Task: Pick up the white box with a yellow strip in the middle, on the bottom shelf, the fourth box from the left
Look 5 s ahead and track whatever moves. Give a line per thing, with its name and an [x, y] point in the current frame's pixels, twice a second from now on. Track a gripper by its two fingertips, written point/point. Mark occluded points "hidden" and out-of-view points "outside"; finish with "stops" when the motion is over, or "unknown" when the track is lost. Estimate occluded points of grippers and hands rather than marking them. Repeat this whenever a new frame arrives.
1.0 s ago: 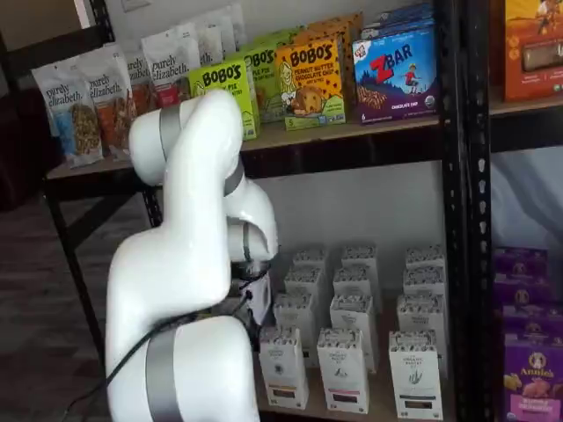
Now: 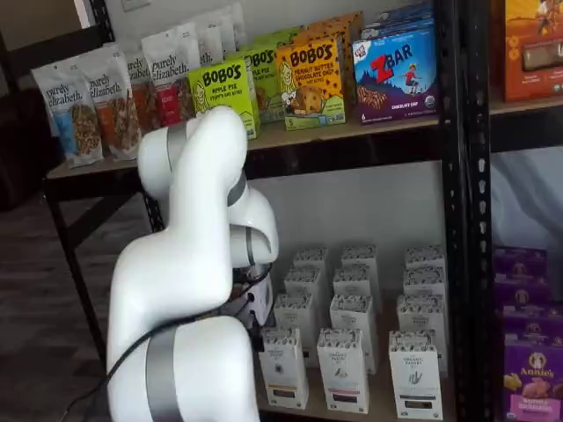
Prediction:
white box with yellow strip: [283, 367] [283, 367] [283, 367] [283, 367] [283, 367] [283, 367] [283, 367] [283, 368] [282, 369] [280, 372] [274, 378]
gripper: [260, 341]/[269, 316] [268, 341]/[276, 316] [273, 343]/[281, 318] [276, 346]/[283, 323] [276, 352]/[284, 329] [277, 353]/[284, 332] [277, 353]/[283, 335] [277, 353]/[283, 336] [278, 352]/[282, 338] [275, 354]/[280, 340] [269, 361]/[274, 347]

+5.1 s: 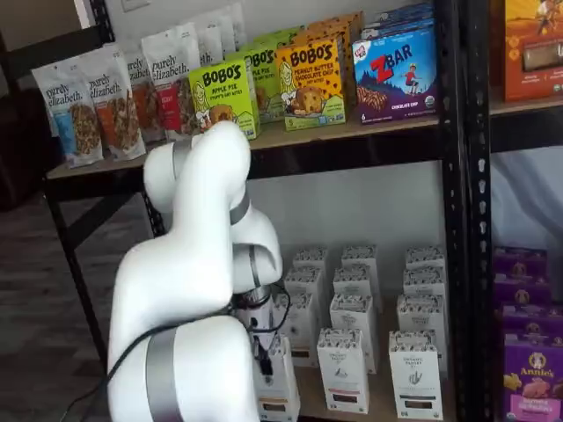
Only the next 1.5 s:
white box with yellow strip: [273, 379] [267, 381] [259, 374] [251, 369]
gripper: [268, 362]/[273, 347] [262, 360]/[267, 345] [252, 356]/[258, 340] [244, 351]/[250, 335]

